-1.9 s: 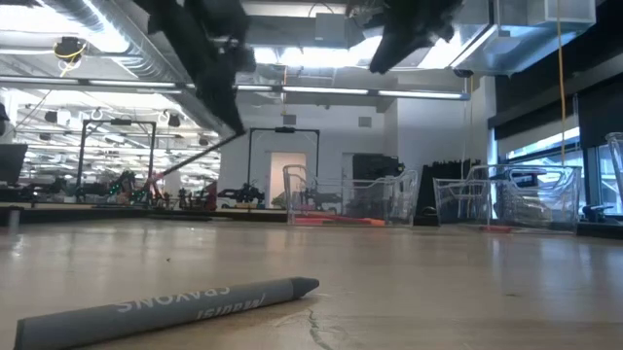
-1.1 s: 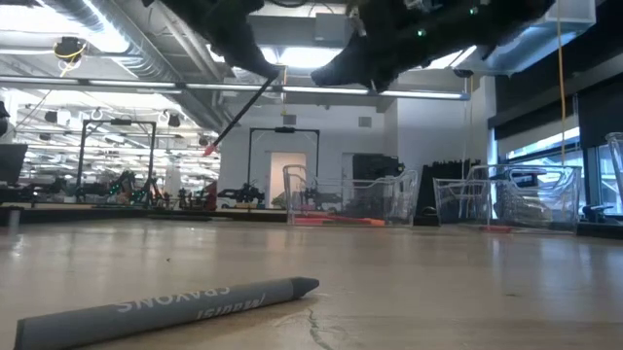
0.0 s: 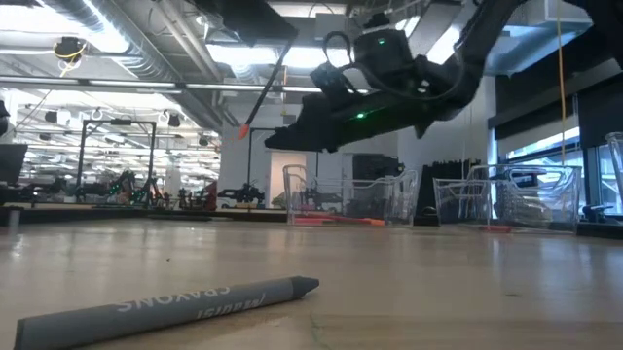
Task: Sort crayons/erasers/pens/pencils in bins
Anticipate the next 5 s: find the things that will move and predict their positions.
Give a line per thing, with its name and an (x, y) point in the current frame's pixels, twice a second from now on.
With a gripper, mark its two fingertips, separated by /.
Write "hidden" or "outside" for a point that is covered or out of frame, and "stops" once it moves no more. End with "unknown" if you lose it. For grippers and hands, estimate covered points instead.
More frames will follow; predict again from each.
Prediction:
pencil with orange eraser cap: (268, 86) (269, 83) (269, 82) (270, 82) (270, 82) (270, 81) (273, 84) (289, 88) (316, 103) (334, 128) (340, 155)
robot's left gripper: (295, 35)/(295, 35) (295, 32)/(295, 32) (295, 32)/(295, 32) (295, 32)/(295, 32) (295, 33)/(295, 32) (294, 38)/(293, 35) (286, 44)/(286, 42) (267, 28)/(267, 25) (258, 40)/(258, 38) stops
robot's right gripper: (266, 144)/(271, 145) (240, 138)/(246, 138) (238, 133)/(244, 133) (238, 128)/(241, 129) (239, 129)/(241, 129) (239, 129)/(241, 129) (250, 134)/(253, 134) (269, 132)/(271, 132) (320, 141)/(322, 141) (347, 166)/(349, 165) (367, 196)/(368, 196)

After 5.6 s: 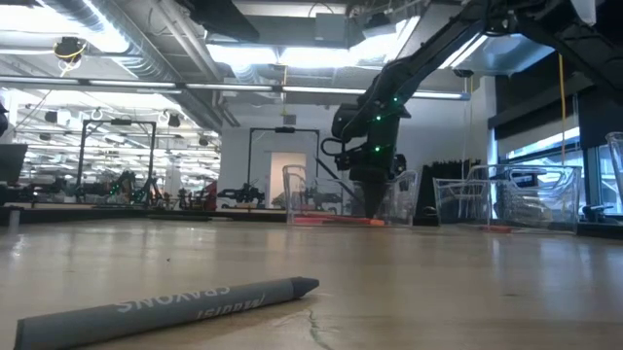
pencil with orange eraser cap: (347, 189) (343, 214) stops
robot's left gripper: (258, 41)/(258, 39) (258, 41)/(258, 39) (257, 44)/(257, 42) (235, 79)/(237, 77) (216, 141)/(220, 141) (199, 183)/(203, 183) (201, 198)/(204, 199) (204, 208)/(206, 209) (200, 204)/(203, 205) (195, 201)/(199, 201) (205, 206)/(211, 206)
robot's right gripper: (371, 219)/(371, 219) (369, 220)/(371, 219) (366, 211)/(368, 210) (350, 159)/(353, 158) (332, 117)/(333, 117) (326, 95)/(326, 96) (326, 72)/(326, 75) stops

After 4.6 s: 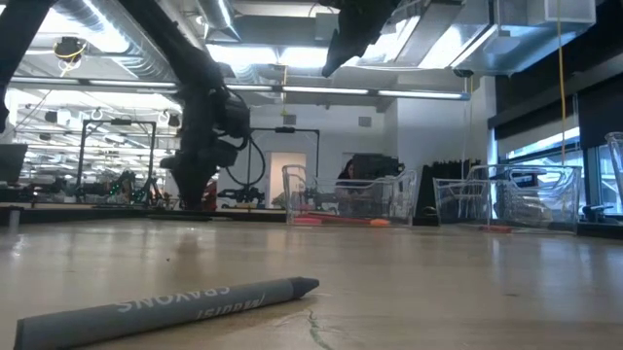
robot's left gripper: (190, 205)/(195, 205) (206, 209)/(212, 209) (211, 214)/(216, 215) (214, 212)/(219, 213) (207, 204)/(212, 205) (184, 200)/(188, 201) (182, 212)/(186, 214) (185, 212)/(188, 213) (185, 213)/(189, 214) (183, 214)/(187, 215) (175, 213)/(180, 214)

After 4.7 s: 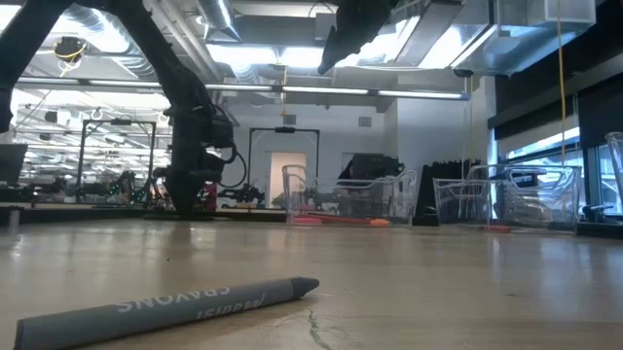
robot's left gripper: (182, 214)/(186, 215) (186, 211)/(190, 212) (197, 211)/(198, 212) (200, 211)/(202, 212) (205, 196)/(207, 198) (179, 187)/(183, 188) (184, 210)/(188, 211) (193, 210)/(197, 211) (204, 203)/(208, 205) (209, 198)/(213, 199) (189, 198)/(192, 199)

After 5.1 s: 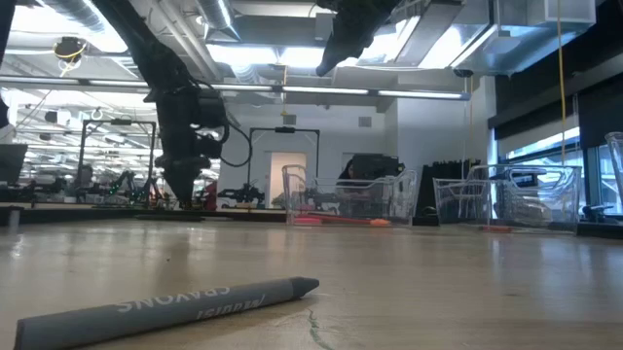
dark green pencil: (168, 218) (168, 218) (164, 218) (160, 219) (159, 219) (155, 219) stops
robot's left gripper: (186, 202)/(189, 204) (195, 213)/(197, 215) (198, 219)/(199, 221) (197, 220)/(198, 221) (200, 220)/(200, 220) (214, 202)/(214, 202) (199, 191)/(199, 191) (188, 194)/(189, 194) (182, 207)/(183, 208) (182, 211)/(183, 212) (178, 218)/(179, 219)
robot's right gripper: (318, 72)/(319, 74) (319, 72)/(319, 75) (317, 66)/(317, 70) (317, 66)/(316, 70) (325, 74)/(324, 79) (326, 84)/(325, 89) stops

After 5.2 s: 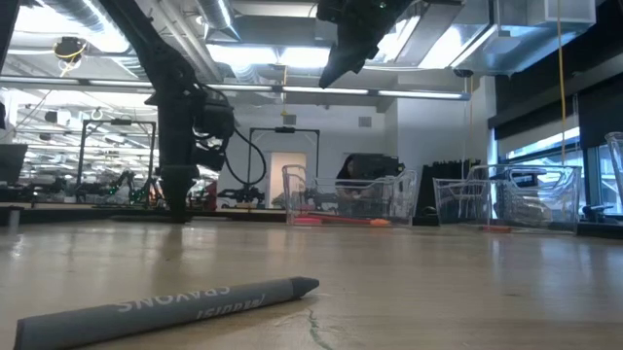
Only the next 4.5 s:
dark green pencil: (149, 219) (153, 219) (151, 219) (149, 219) (150, 219) (154, 219) (164, 219) (182, 214) (199, 200) (214, 174)
robot's left gripper: (178, 218)/(179, 219) (182, 222)/(182, 224) (183, 220)/(184, 222) (183, 220)/(183, 221) (184, 220)/(185, 221) (188, 220)/(188, 221) (193, 221)/(194, 221) (220, 210)/(220, 210) (238, 196)/(239, 196) (246, 152)/(246, 152)
robot's right gripper: (322, 82)/(321, 86) (322, 82)/(321, 86) (322, 82)/(321, 86) (322, 82)/(321, 86) (322, 82)/(321, 86) (321, 81)/(320, 85) (321, 81)/(320, 85) (321, 82)/(321, 86) (326, 84)/(325, 88) (311, 112)/(311, 115)

